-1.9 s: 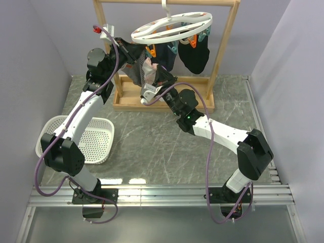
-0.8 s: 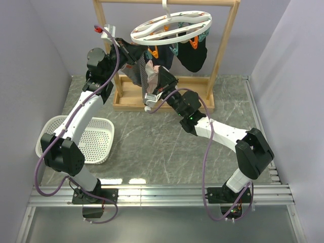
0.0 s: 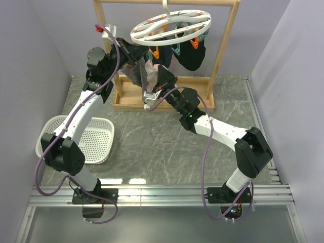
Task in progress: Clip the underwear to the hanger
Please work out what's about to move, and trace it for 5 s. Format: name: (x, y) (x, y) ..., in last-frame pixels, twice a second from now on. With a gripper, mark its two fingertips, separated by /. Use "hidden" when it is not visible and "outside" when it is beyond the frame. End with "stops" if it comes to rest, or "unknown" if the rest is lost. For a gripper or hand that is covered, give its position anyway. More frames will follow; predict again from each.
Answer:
pale pink underwear: (154, 78) (155, 78) (156, 78) (158, 76) (158, 76) (158, 74) (159, 73) (159, 70) stops
robot's right gripper: (159, 65)/(159, 65) (160, 64)/(160, 64) (161, 62)/(161, 62) (161, 59)/(161, 59) (161, 57)/(161, 57) (160, 55)/(160, 55) (161, 54)/(161, 54) (163, 48)/(163, 48) stops

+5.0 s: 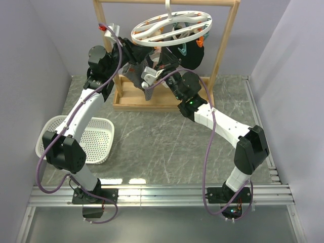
pale pink underwear: (160, 68) (159, 68) (158, 68) (158, 68) (156, 69) (155, 72) (152, 80) (149, 82) (148, 81) (150, 79) (151, 79)
robot's left gripper: (147, 47)/(151, 48) (144, 44)/(149, 45) (143, 43)/(150, 44) (138, 41)/(148, 43) (132, 43)/(141, 44) (123, 47)/(132, 47) (117, 52)/(127, 52) (121, 64)/(131, 68) (144, 84)/(153, 93) (145, 84)/(159, 91) (149, 85)/(149, 85)
robot's right gripper: (163, 46)/(163, 46) (163, 46)/(163, 46) (163, 43)/(163, 43) (162, 44)/(162, 44) (159, 47)/(159, 47) (157, 52)/(157, 52) (158, 62)/(162, 56) (170, 75)/(179, 66) (179, 87)/(185, 84) (168, 83)/(172, 84) (168, 78)/(172, 81)

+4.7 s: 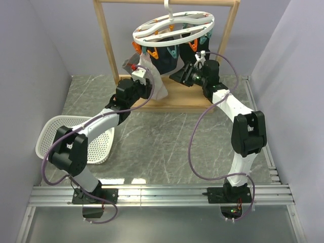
robot's left gripper: (149, 84)/(153, 85) (143, 82)/(143, 82) (142, 86)/(142, 86) (142, 89)/(146, 91) (150, 96)/(155, 98) (151, 89)/(155, 89) (157, 89)/(157, 89) (155, 84)/(155, 84) stops
robot's right gripper: (169, 77)/(174, 79) (166, 79)/(170, 84) (151, 88)/(152, 97) (157, 87)/(157, 87) (165, 89)/(165, 89) (163, 101)/(163, 101) (151, 113)/(151, 113) (156, 117)/(159, 108) (171, 104)/(177, 98) (171, 89)/(171, 96) (163, 92)/(162, 96)

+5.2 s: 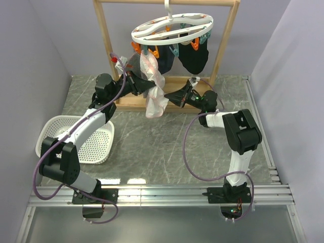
robot's left gripper: (155, 84)/(155, 84) (150, 88)/(152, 87) (164, 96)/(164, 95) (170, 89)/(170, 89) (165, 89)/(165, 88) (153, 91)/(155, 91) (147, 90)/(150, 89) (152, 86)/(157, 93) (172, 64)/(181, 71) (179, 50)/(186, 54) (182, 51)/(184, 53)
robot's right gripper: (165, 95)/(165, 95) (176, 88)/(176, 88) (169, 103)/(169, 103) (162, 107)/(162, 107) (167, 102)/(167, 102) (165, 102)/(167, 101) (164, 100)/(170, 96) (180, 93)/(191, 85) (188, 66)/(201, 61) (188, 50)/(201, 46) (172, 54)/(185, 48)

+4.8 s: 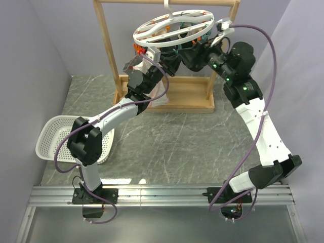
robot's left gripper: (182, 50)/(184, 52) (182, 52)/(184, 54) (182, 52)/(184, 54) (181, 53)/(185, 57) (166, 67)/(172, 74) (143, 86)/(146, 102) (146, 98)/(142, 113) (147, 91)/(145, 101) (147, 87)/(145, 94) (148, 85)/(146, 92) (152, 87)/(150, 93)
robot's right gripper: (179, 50)/(192, 45) (173, 50)/(187, 44) (170, 53)/(182, 47) (173, 50)/(177, 48) (175, 48)/(176, 47) (174, 48)/(175, 47) (172, 49)/(174, 49) stops

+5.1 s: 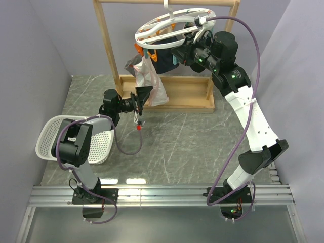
pale pink underwear: (150, 83) (150, 83) (150, 83) (150, 83) (151, 82) (153, 82) (161, 84) (165, 83) (166, 80) stops
robot's left gripper: (153, 88)/(151, 94) (155, 89)/(152, 98) (158, 89)/(154, 98) (160, 88)/(156, 99) (161, 90)/(158, 95) (162, 91)/(162, 91) (166, 79)/(166, 79) (165, 72)/(165, 72) (165, 66)/(165, 66) stops
robot's right gripper: (171, 50)/(173, 49) (171, 50)/(172, 50) (171, 51)/(172, 50) (171, 51)/(172, 51) (171, 51)/(172, 51) (171, 51)/(172, 51) (170, 52)/(172, 51) (171, 53)/(172, 52) (171, 55)/(172, 55) stops

